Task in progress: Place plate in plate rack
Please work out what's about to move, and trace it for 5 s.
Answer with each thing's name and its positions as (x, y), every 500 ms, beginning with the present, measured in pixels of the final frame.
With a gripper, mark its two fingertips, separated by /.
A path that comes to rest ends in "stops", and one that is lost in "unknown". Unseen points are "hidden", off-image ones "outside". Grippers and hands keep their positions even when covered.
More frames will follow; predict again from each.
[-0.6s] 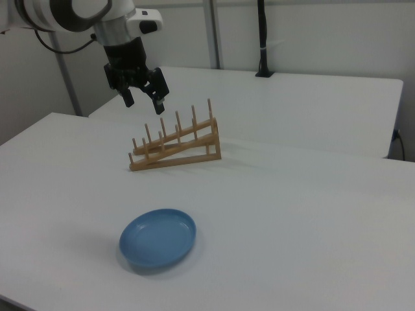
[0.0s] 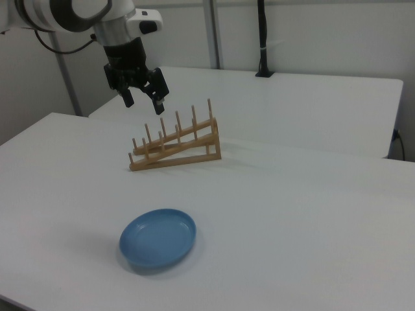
blue plate: (158, 238) (158, 238) (158, 238) (158, 238) (158, 238) (158, 238) (158, 238) (160, 226) (164, 216) (169, 210) (174, 176)
gripper: (160, 113)/(132, 106) (162, 115)/(133, 109) (182, 133)/(144, 135) (210, 175)/(174, 175) (213, 205)/(180, 203) (206, 222)/(176, 219) (203, 233)/(183, 230) (201, 232)/(192, 231) (197, 229)/(194, 229) (199, 222)/(197, 222) (204, 166)/(202, 166)

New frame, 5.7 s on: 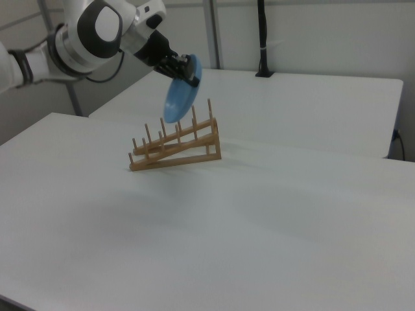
blue plate: (183, 89) (198, 79) (214, 69) (210, 75) (206, 81) (202, 87) (204, 101) (204, 104) stops
gripper: (198, 83)/(197, 83) (217, 91)/(217, 91) (216, 76)/(215, 76) (208, 77)/(208, 76) (206, 89)/(206, 89) (206, 94)/(205, 94) (208, 98)/(204, 96) (208, 94)/(199, 88) (187, 84)/(182, 68) (136, 114)/(139, 98) (123, 121)/(113, 108)

